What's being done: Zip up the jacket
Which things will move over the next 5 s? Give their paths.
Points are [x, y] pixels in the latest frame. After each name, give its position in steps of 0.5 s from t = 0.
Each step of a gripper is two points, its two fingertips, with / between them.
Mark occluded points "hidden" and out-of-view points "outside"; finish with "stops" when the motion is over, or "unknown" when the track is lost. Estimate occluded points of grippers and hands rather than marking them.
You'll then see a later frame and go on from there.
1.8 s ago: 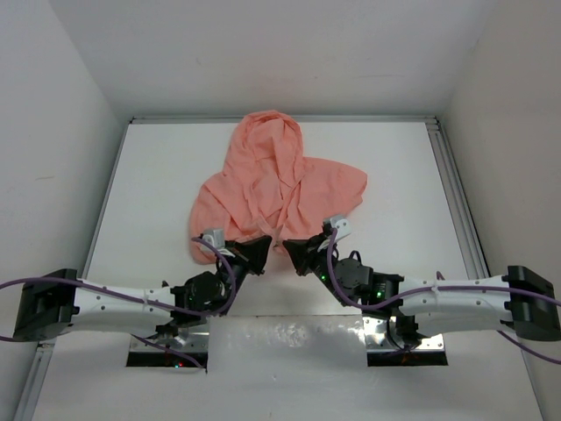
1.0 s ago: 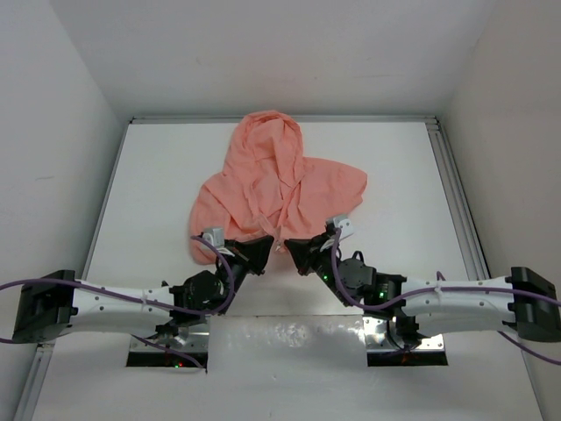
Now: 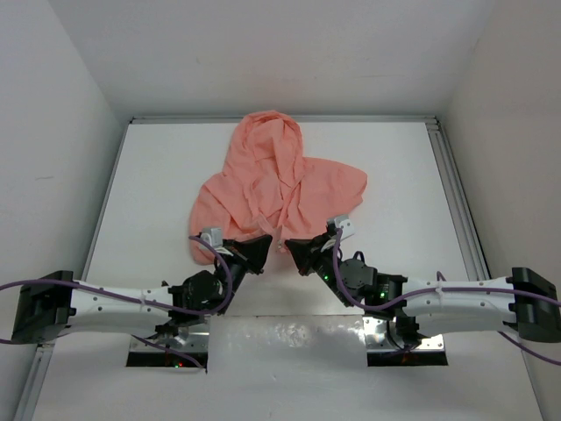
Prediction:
robot's left gripper: [268, 234]/[271, 234] [270, 235]/[273, 236] [269, 234]/[272, 235] [269, 234]/[272, 235] [268, 234]/[271, 234] [269, 235]/[272, 235] [271, 236]/[273, 236] [272, 237]/[275, 237] [274, 238]/[276, 238] [275, 240]/[278, 240] [268, 245]/[270, 245]
robot's right gripper: [287, 240]/[288, 240] [287, 240]/[288, 240] [287, 240]/[288, 240] [287, 240]/[288, 240] [287, 240]/[288, 240] [287, 240]/[288, 240] [287, 240]/[288, 240] [288, 239]/[289, 239] [288, 237]/[288, 236] [286, 235]/[287, 235] [274, 235]/[275, 234]

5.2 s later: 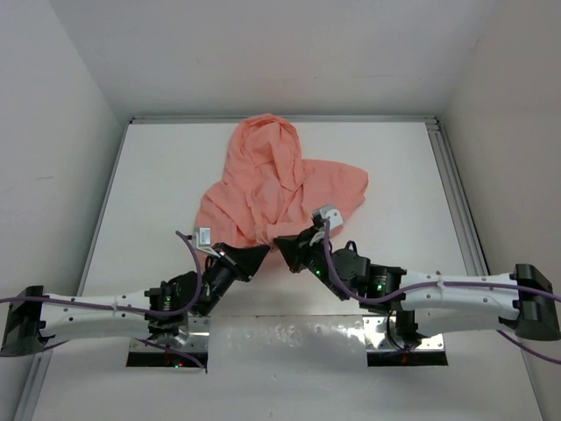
robot's left gripper: [268, 246]/[270, 246] [274, 254]/[276, 254] [279, 258]/[281, 259] [284, 263]/[286, 264] [286, 267]/[288, 268] [287, 267]/[289, 268] [291, 270]/[293, 271] [283, 276]/[285, 277] [288, 277]/[290, 279] stops
robot's right gripper: [275, 238]/[276, 237] [267, 207]/[268, 207] [286, 235]/[288, 234] [300, 281]/[308, 266] [295, 280]/[304, 266] [300, 269]/[301, 268] [300, 267]/[301, 266] [297, 270]/[298, 269] [295, 298]/[300, 288] [292, 292]/[298, 280] [296, 289]/[299, 283]

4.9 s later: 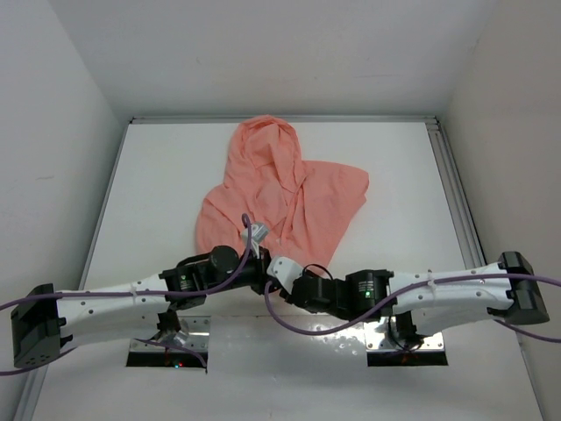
salmon pink hooded jacket: [277, 203] [277, 203] [277, 203] [276, 199] [277, 204] [277, 207] [277, 208] [278, 207] [309, 182] stops
robot's left gripper: [290, 278]/[292, 279] [290, 278]/[292, 279] [290, 283]/[292, 284] [287, 287]/[289, 288] [270, 279]/[280, 280] [273, 287]/[283, 287] [240, 240]/[252, 236] [206, 251]/[214, 245] [254, 169]/[265, 163] [249, 212]/[257, 209] [259, 260]/[269, 255]
robot's right gripper: [295, 292]/[299, 283] [299, 279]/[300, 278] [297, 268]/[298, 267] [296, 222]/[297, 222] [298, 266]/[299, 266] [301, 284]/[302, 283] [304, 282]/[304, 282] [296, 278]/[297, 277] [283, 258]/[284, 258] [285, 246]/[286, 246] [294, 252]/[294, 252]

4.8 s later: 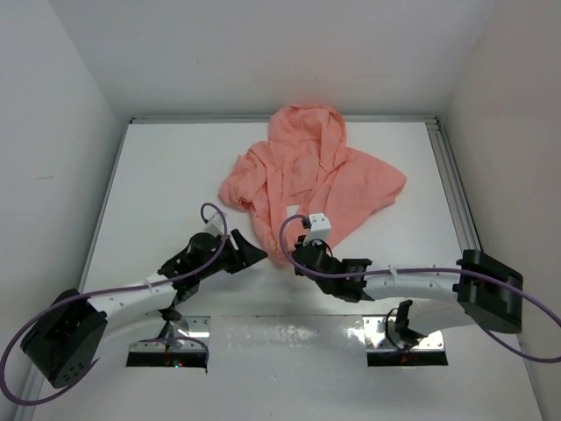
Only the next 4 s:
salmon pink hooded jacket: [309, 180] [309, 180] [309, 179] [309, 179] [308, 181] [305, 186] [302, 192] [304, 195] [306, 194]
robot's left gripper: [255, 258]/[266, 253] [267, 261]/[276, 256] [276, 254]/[283, 250] [281, 250]/[283, 250] [277, 253]/[279, 253] [262, 253]/[264, 253] [235, 246]/[237, 246] [228, 241]/[231, 241] [227, 216]/[243, 215]
robot's right gripper: [293, 253]/[294, 253] [293, 252]/[294, 252] [292, 253]/[293, 253] [291, 254]/[292, 253] [289, 232]/[290, 232] [299, 184]/[300, 183] [340, 111]/[341, 111] [350, 116]/[351, 116] [328, 149]/[361, 152]

